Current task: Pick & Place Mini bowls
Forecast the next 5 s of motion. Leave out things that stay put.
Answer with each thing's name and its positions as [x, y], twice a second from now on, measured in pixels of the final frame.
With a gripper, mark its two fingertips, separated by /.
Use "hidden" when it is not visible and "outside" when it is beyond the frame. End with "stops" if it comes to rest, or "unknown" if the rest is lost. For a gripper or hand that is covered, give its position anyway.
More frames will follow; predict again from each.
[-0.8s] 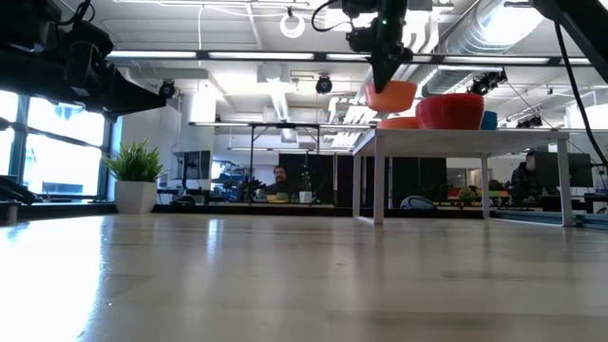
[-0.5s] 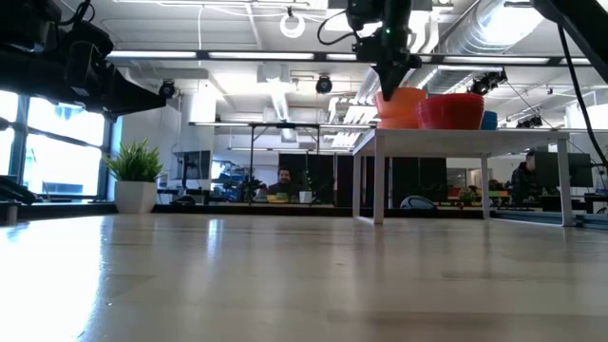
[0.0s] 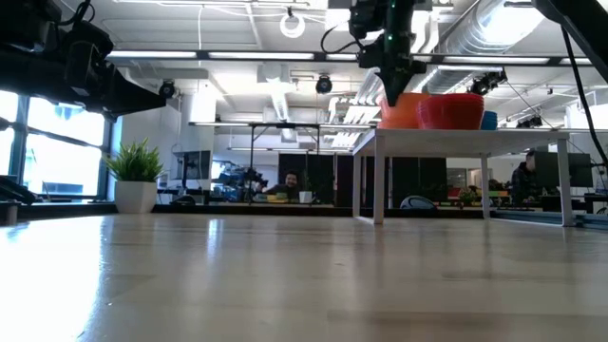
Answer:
orange mini bowl: [405, 108] [403, 123] stops
robot's right gripper: [393, 106]/[393, 106] [388, 111]/[392, 111] [394, 102]/[394, 102] [355, 66]/[355, 66] [362, 59]/[362, 59] [421, 61]/[420, 61] [457, 73]/[457, 73] [462, 78]/[462, 78] [459, 104]/[459, 104] [459, 111]/[459, 111] [459, 111]/[459, 111]

